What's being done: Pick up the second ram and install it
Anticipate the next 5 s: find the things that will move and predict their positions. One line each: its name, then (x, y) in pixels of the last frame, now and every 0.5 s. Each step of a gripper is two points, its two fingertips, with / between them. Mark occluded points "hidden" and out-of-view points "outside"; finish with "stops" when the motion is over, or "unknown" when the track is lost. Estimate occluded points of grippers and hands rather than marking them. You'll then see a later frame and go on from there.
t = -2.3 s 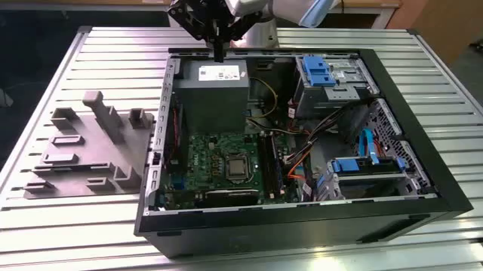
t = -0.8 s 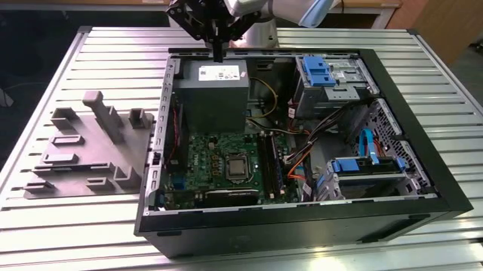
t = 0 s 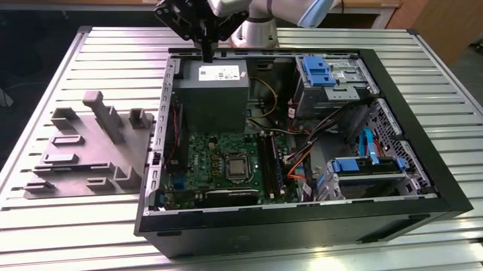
gripper: (206, 62)/(206, 62) (197, 63)/(197, 63) (188, 63)/(187, 63) (175, 64)/(175, 64) (163, 65)/(163, 65) (154, 66)/(154, 66) (144, 67)/(144, 67) (134, 68)/(133, 68) (123, 69)/(123, 69) (113, 72)/(113, 72) (107, 76)/(107, 76)

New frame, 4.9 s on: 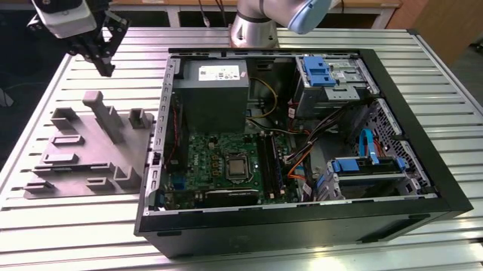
gripper: (108, 75)/(108, 75) (102, 80)/(102, 80) (95, 86)/(95, 86) (89, 92)/(88, 92) (80, 97)/(80, 97) (72, 102)/(72, 102) (66, 107)/(66, 107) (62, 112)/(62, 112) (59, 117)/(59, 117) (58, 122)/(58, 122) (57, 127)/(57, 127)

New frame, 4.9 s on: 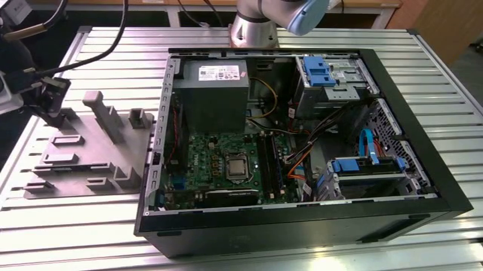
gripper: (57, 126)/(57, 126) (57, 132)/(57, 132) (56, 136)/(56, 136) (55, 139)/(55, 139) stops

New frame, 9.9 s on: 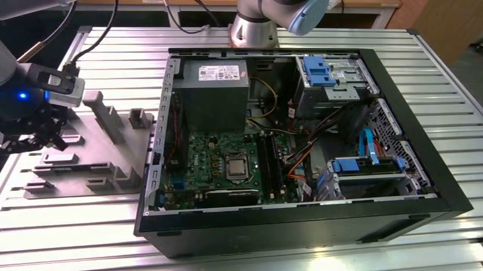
gripper: (59, 150)/(59, 150) (60, 151)/(60, 151) (60, 152)/(60, 152) (60, 153)/(60, 153) (61, 154)/(61, 154) (61, 155)/(61, 155) (61, 156)/(61, 156) (59, 158)/(59, 158) (59, 161)/(59, 161) stops

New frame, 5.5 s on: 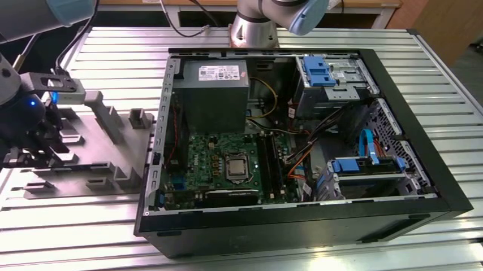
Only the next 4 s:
gripper: (61, 156)/(56, 167) (62, 157)/(58, 170) (64, 160)/(60, 172) (66, 162)/(62, 174) stops

